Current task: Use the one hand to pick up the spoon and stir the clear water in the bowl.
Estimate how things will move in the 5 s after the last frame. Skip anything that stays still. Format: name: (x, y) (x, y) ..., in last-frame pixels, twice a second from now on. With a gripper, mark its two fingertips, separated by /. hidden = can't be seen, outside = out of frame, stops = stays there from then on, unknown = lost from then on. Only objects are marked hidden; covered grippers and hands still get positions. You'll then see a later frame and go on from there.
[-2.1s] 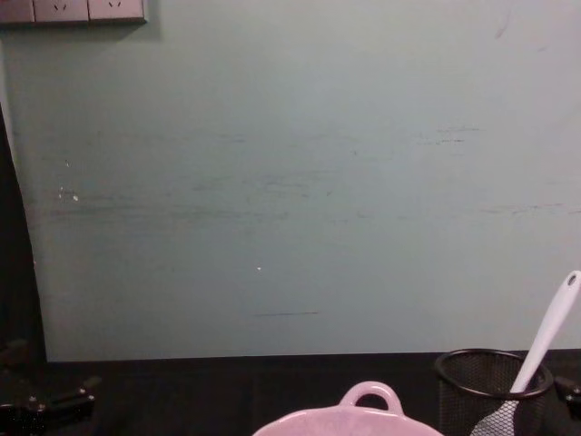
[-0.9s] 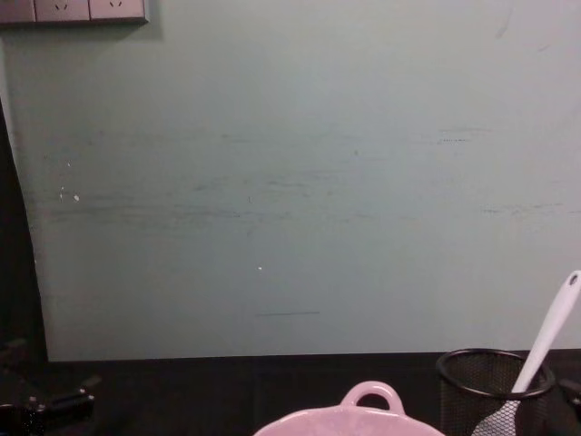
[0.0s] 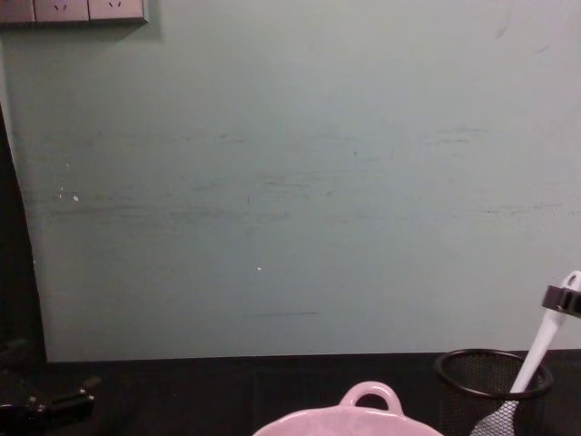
white silicone spatula spoon: (526, 374) (526, 374) (522, 361) (518, 347) (488, 264) (482, 244) (483, 246) (354, 278) (326, 319) (341, 342) (354, 365)
robot's right gripper: (551, 296)/outside (537, 283)/outside (553, 288)/(574, 301) (553, 245)/(560, 249) (492, 150)/(500, 150) (475, 127)/(483, 126) (476, 128)/(485, 128) (348, 137)/(357, 136) (285, 259)/(294, 256) (280, 267)/(289, 265) (361, 247)/(369, 246)

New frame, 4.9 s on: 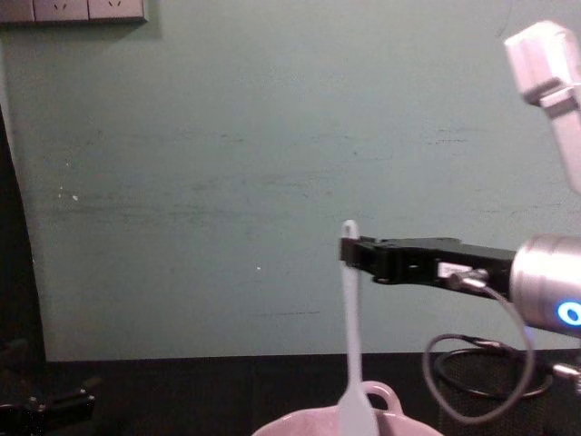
white silicone spatula spoon: (354, 361) (352, 382) (316, 382) (312, 377) (369, 370) (302, 390) (274, 376) (360, 361) (367, 378) (274, 390) (302, 378)
robot's right gripper: (345, 247)/(353, 245) (348, 264)/(357, 262) (270, 271)/(279, 268) (311, 254)/(320, 252) (374, 254)/(382, 253) (279, 276)/(289, 272) (261, 259)/(270, 257) (354, 247)/(362, 246) (356, 262)/(364, 259) (253, 266)/(262, 264) (281, 260)/(290, 258)

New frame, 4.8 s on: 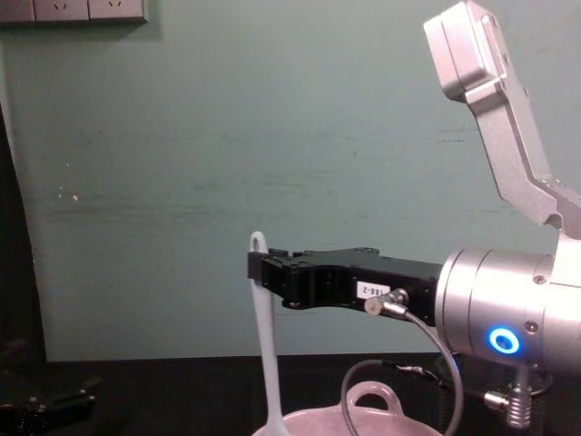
white silicone spatula spoon: (271, 381) (347, 372) (389, 375) (300, 390) (292, 379) (356, 368) (342, 374) (301, 381) (315, 367) (367, 363) (338, 379)
robot's right gripper: (256, 262)/(265, 260) (349, 253)/(357, 252) (382, 259)/(391, 258) (294, 275)/(303, 272) (268, 262)/(277, 260) (351, 253)/(359, 252) (372, 259)/(380, 257) (290, 262)/(299, 260) (283, 257)/(292, 254) (369, 249)/(377, 247) (326, 268)/(334, 265)

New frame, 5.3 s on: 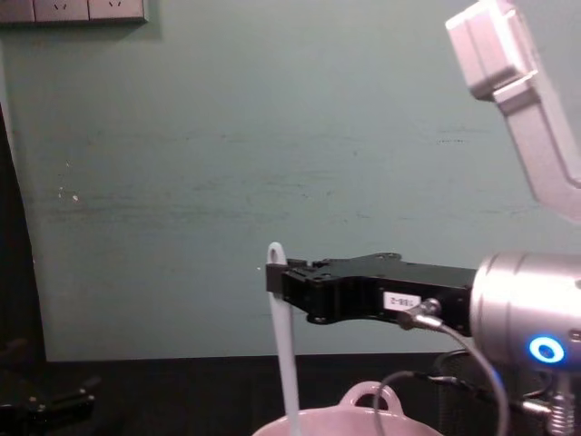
white silicone spatula spoon: (290, 393) (316, 376) (324, 373) (300, 379) (276, 385) (280, 376) (300, 383) (349, 383) (325, 383) (345, 308) (425, 283)
robot's right gripper: (277, 275)/(287, 272) (292, 262)/(301, 260) (362, 253)/(370, 251) (333, 268)/(342, 265) (262, 264)/(271, 261) (270, 256)/(279, 253) (278, 271)/(287, 269) (344, 269)/(352, 266) (294, 281)/(304, 278) (331, 162)/(341, 159) (440, 99)/(449, 97)

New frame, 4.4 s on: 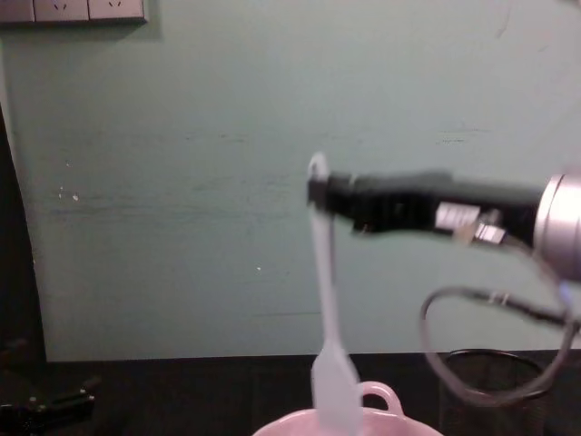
white silicone spatula spoon: (330, 312) (409, 288) (488, 263) (503, 331) (494, 354) (496, 368) (507, 372) stops
robot's right gripper: (315, 189)/(325, 187) (419, 93)/(428, 91) (482, 148)/(491, 146) (502, 215)/(510, 214) (505, 245)/(512, 247) (514, 264)/(520, 267) (522, 271)/(540, 282) (546, 290)/outside outside outside outside

